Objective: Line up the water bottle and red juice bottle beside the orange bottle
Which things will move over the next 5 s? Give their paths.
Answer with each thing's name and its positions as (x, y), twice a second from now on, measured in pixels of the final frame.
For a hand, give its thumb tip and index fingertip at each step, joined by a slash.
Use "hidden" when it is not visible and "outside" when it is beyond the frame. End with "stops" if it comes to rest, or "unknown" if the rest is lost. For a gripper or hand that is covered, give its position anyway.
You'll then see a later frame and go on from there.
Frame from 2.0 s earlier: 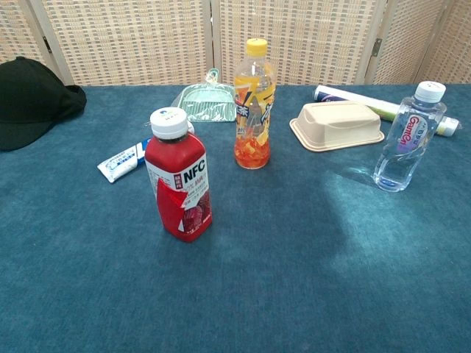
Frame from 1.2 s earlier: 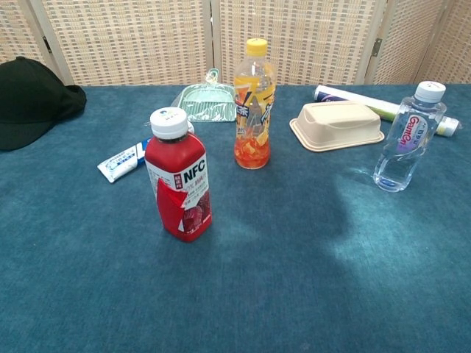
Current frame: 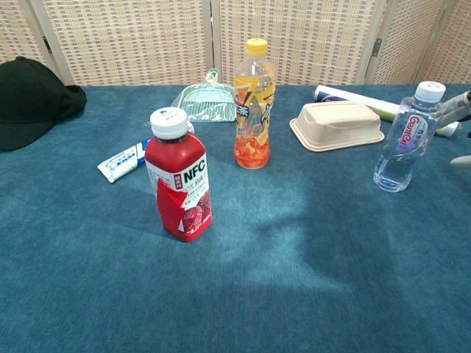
clear water bottle: (408, 139) (406, 138) (393, 127) (349, 101) (322, 111) (310, 112) (302, 114) (295, 116) stops
right robot hand: (451, 163)/(431, 116) (405, 157)/(401, 118) (383, 143)/(384, 109) (338, 118)/(341, 84) (311, 126)/(314, 93) (300, 127)/(303, 95) (294, 129)/(296, 95) (293, 133)/(290, 90) (309, 124)/(301, 77) (392, 108)/(377, 51) (462, 106)/(443, 40)

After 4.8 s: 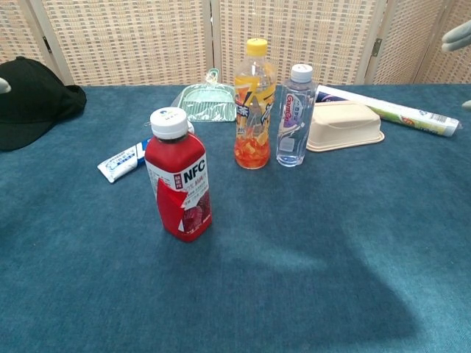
red juice bottle: (179, 176) (179, 176) (179, 176) (179, 176) (178, 178) (170, 171) (160, 143) (175, 126) (185, 120) (191, 119) (189, 119)
left robot hand: (0, 154)/(10, 88) (71, 176)/(107, 99) (125, 193)/(169, 113) (155, 197)/(195, 129) (175, 196)/(210, 143) (177, 182)/(204, 144) (172, 150)/(189, 119) (190, 130)/(200, 101) (202, 123)/(208, 96) (209, 122)/(212, 95) (201, 118)/(203, 75)

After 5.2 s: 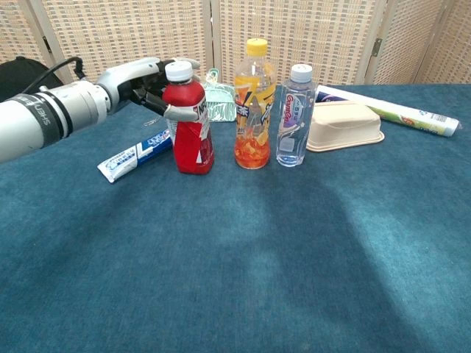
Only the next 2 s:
left robot hand: (197, 116)/(199, 65) (142, 107)/(148, 51) (65, 116)/(73, 51) (1, 131)/(7, 58) outside

